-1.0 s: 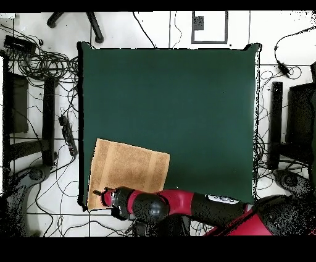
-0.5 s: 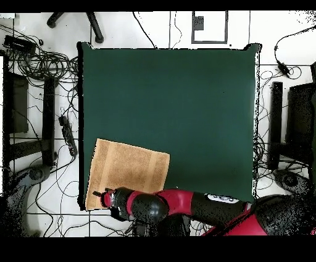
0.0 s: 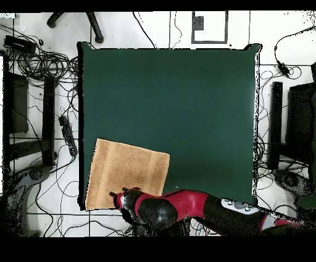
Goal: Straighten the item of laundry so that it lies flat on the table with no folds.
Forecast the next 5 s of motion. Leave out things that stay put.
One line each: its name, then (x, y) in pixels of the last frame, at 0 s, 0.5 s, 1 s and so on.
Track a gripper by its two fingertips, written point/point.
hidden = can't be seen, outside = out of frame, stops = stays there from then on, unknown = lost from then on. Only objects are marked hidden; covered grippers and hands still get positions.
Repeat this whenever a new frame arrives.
gripper: (114, 194)/(123, 191) (144, 195)/(153, 192) (149, 189)/(159, 187) (150, 185)/(159, 182) (149, 179)/(159, 176) (144, 170)/(153, 166) (143, 163)/(152, 159) (147, 154)/(156, 150) (152, 151)/(161, 146) (159, 154)/(167, 149) (162, 161)/(169, 155)

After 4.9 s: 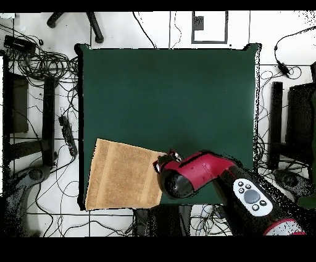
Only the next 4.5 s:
gripper: (161, 158)/(169, 153) (161, 169)/(168, 164) (158, 174)/(166, 168) (159, 173)/(166, 168) (160, 172)/(165, 169) (160, 171)/(165, 169) (162, 170)/(164, 169) (164, 172)/(164, 172) (164, 168)/(164, 168) (160, 167)/(160, 167)

